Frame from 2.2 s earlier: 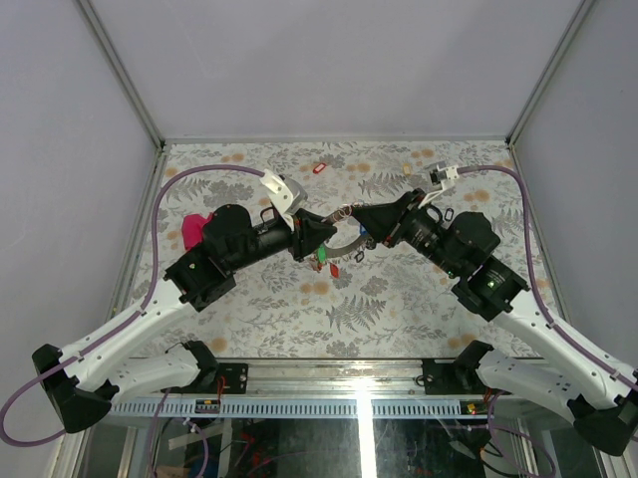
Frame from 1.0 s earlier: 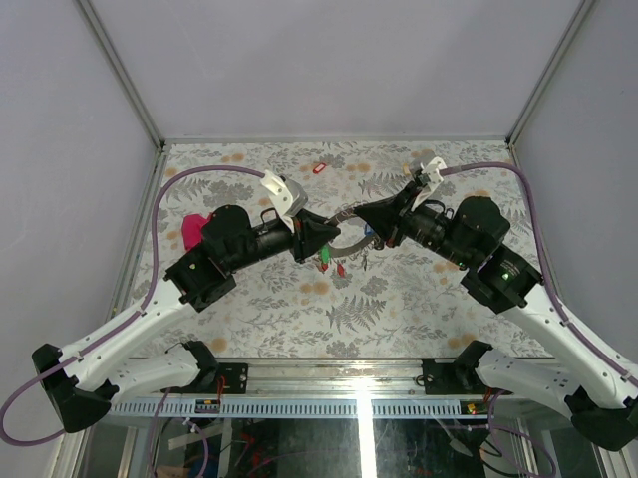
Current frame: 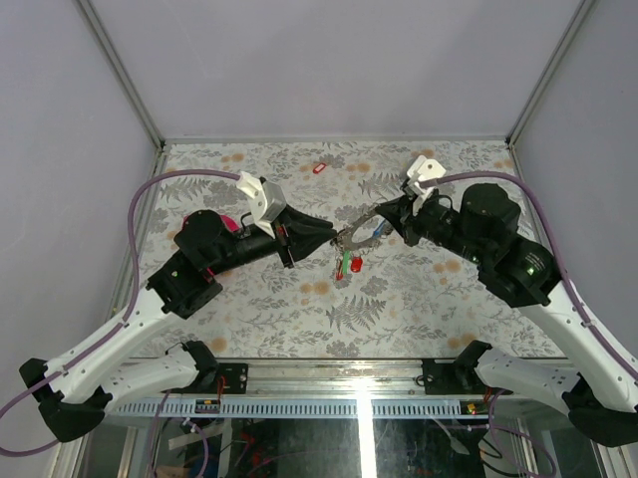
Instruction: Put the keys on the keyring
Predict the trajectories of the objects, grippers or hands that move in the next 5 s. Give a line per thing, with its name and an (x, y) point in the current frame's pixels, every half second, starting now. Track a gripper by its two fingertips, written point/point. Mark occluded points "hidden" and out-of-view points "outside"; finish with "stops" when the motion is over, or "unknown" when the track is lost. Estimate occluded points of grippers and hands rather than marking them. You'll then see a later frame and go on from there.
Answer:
large metal keyring with tagged keys: (363, 230) (352, 253) (350, 262) stops
robot's left gripper: (335, 226)/(338, 230) (334, 218)/(336, 221) (341, 227)/(342, 229) (345, 233)/(346, 235) (352, 252)/(352, 253) (354, 256)/(354, 257) (350, 251)/(350, 251) (344, 236)/(347, 252) (350, 245)/(351, 253) (352, 249)/(353, 250) (353, 249)/(353, 250)
robot's right gripper: (377, 208)/(377, 208) (362, 229)/(362, 229) (360, 239)/(360, 239) (360, 241)/(360, 241) (357, 241)/(357, 241) (355, 244)/(355, 244) stops

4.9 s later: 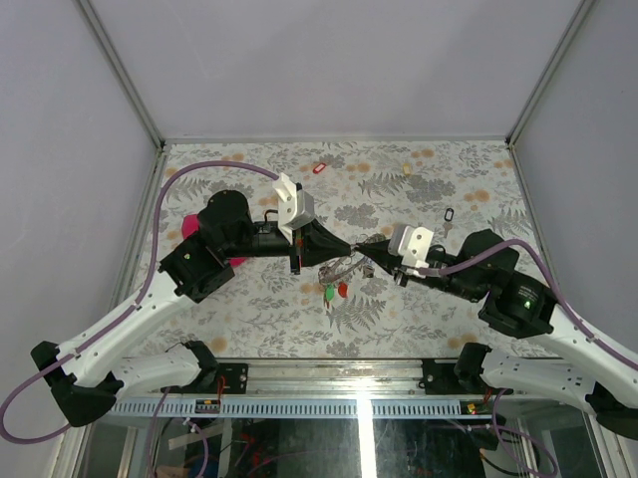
robot's right gripper: (356, 245)/(356, 245) (363, 242)/(367, 233) (364, 242)/(371, 229) (375, 213)/(382, 202) (376, 226)/(379, 218) (360, 245)/(363, 237) (356, 249)/(358, 241) (352, 251)/(353, 246) (351, 249)/(351, 249) (355, 246)/(355, 246) (364, 245)/(364, 245)

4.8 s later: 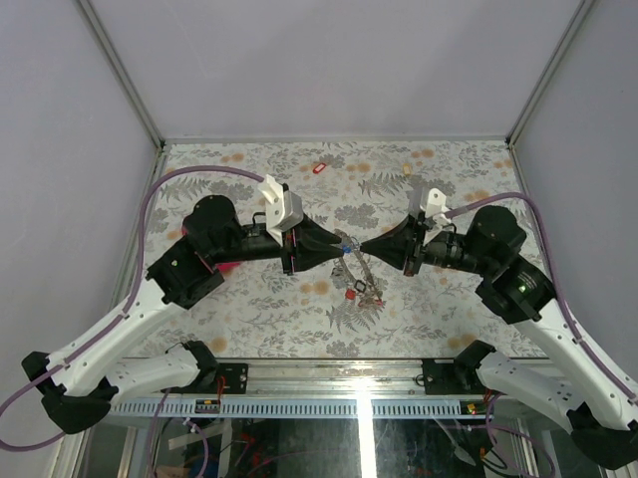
large metal keyring with tagged keys: (357, 266) (360, 263) (358, 260) (357, 258) (357, 257) (357, 256) (358, 255) (355, 259) (355, 271) (358, 279) (356, 279)
robot's left gripper: (344, 242)/(346, 251) (347, 237)/(349, 245) (338, 223)/(344, 232) (342, 223)/(348, 235) (342, 223)/(349, 237) (345, 223)/(352, 237) (351, 226)/(358, 242) (343, 228)/(349, 240) (344, 244)/(346, 256) (349, 257)/(349, 268) (350, 252)/(351, 265)
robot's right gripper: (361, 246)/(361, 246) (364, 241)/(364, 241) (364, 235)/(364, 235) (362, 232)/(362, 232) (360, 229)/(360, 229) (359, 230)/(359, 230) (359, 229)/(359, 229) (358, 233)/(358, 233) (358, 252)/(358, 252) stops

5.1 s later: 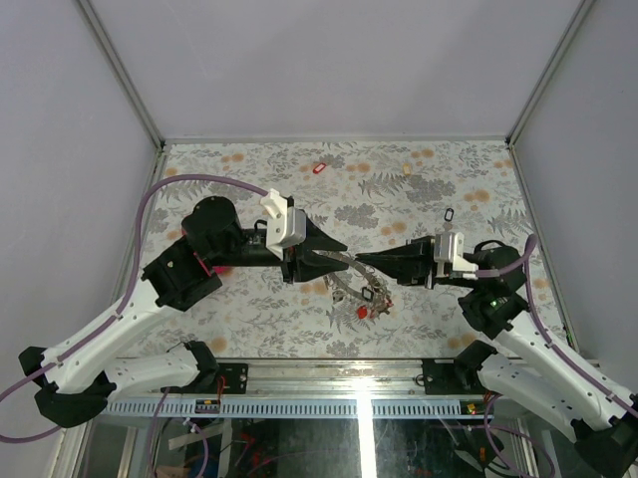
large metal keyring with tagged keys: (356, 279) (353, 271) (359, 253) (360, 251) (356, 248) (355, 245) (358, 246) (352, 250) (354, 257) (360, 261) (378, 258)
robot's left gripper: (350, 251)/(351, 264) (351, 249)/(352, 260) (337, 237)/(341, 249) (342, 230)/(346, 243) (352, 231)/(355, 244) (357, 233)/(360, 246) (362, 235)/(365, 249) (361, 239)/(363, 252) (339, 241)/(342, 256) (339, 232)/(343, 246) (324, 208)/(334, 218)
robot's right gripper: (357, 255)/(357, 255) (358, 248)/(358, 248) (364, 224)/(364, 224) (365, 222)/(365, 222) (362, 221)/(362, 221) (355, 222)/(355, 222) (352, 221)/(352, 221) (354, 224)/(354, 224) (354, 232)/(354, 232) (359, 236)/(359, 236) (381, 236)/(381, 236)

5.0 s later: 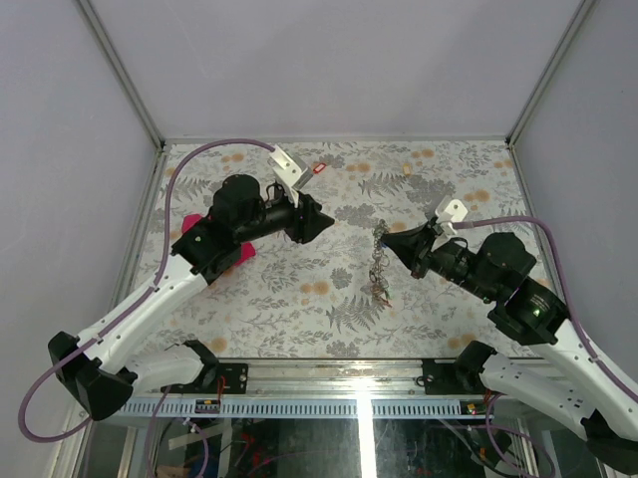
large metal keyring with tagged keys: (380, 258) (369, 268) (348, 276) (349, 269) (348, 274) (340, 268) (344, 270) (347, 272) (334, 260) (330, 260) (332, 265)
robot's left gripper: (324, 208)/(334, 219) (332, 218)/(339, 233) (339, 238)/(339, 252) (342, 238)/(341, 250) (345, 242)/(345, 250) (347, 248)/(347, 249) (348, 243)/(348, 244) (352, 251)/(352, 251) (338, 242)/(338, 242) (340, 246)/(340, 246) (340, 250)/(340, 250)
robot's right gripper: (382, 236)/(382, 236) (373, 243)/(373, 243) (358, 250)/(358, 250) (352, 247)/(352, 247) (349, 245)/(349, 245) (347, 245)/(347, 245) (367, 243)/(372, 230) (378, 242)/(388, 231) (376, 256)/(392, 238) (348, 268)/(363, 246) (341, 273)/(352, 251)

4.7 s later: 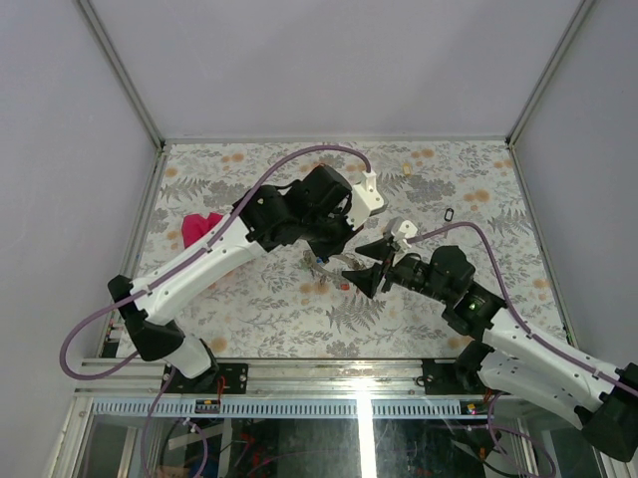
large metal keyring with tagged keys: (332, 264) (333, 267) (333, 265) (333, 263) (333, 259) (335, 256) (340, 255) (343, 256) (347, 258) (349, 257) (352, 255)
robot's left gripper: (340, 249)/(340, 249) (340, 251)/(340, 251) (338, 251)/(338, 251) (340, 239)/(340, 239) (346, 229)/(346, 230) stops
robot's right gripper: (343, 272)/(356, 250) (341, 270)/(350, 254) (341, 262)/(341, 261) (340, 253)/(340, 253) (343, 246)/(344, 246) (348, 243)/(348, 242) (354, 245)/(354, 245) stops

